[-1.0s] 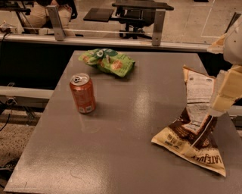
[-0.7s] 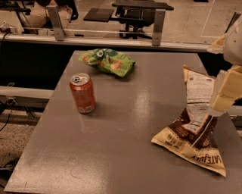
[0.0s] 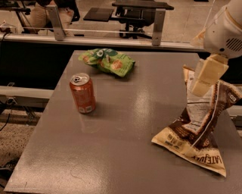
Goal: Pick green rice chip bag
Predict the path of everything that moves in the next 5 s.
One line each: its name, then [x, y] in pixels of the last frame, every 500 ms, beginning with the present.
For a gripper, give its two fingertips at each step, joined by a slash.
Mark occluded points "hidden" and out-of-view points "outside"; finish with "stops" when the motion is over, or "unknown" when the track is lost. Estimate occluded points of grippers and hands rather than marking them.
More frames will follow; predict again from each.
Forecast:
green rice chip bag: [108, 62] [108, 62] [108, 62] [108, 62] [108, 62] [108, 62] [108, 62] [109, 59] [110, 56] [111, 48] [112, 40]
robot gripper: [194, 100]/[191, 90] [172, 89]/[169, 80] [149, 78]/[147, 70] [132, 76]/[131, 68] [123, 75]/[123, 67] [118, 75]/[119, 67] [113, 76]/[115, 67] [116, 72]/[117, 66] [119, 69]/[119, 65] [122, 62]/[122, 59] [124, 55]/[124, 52]

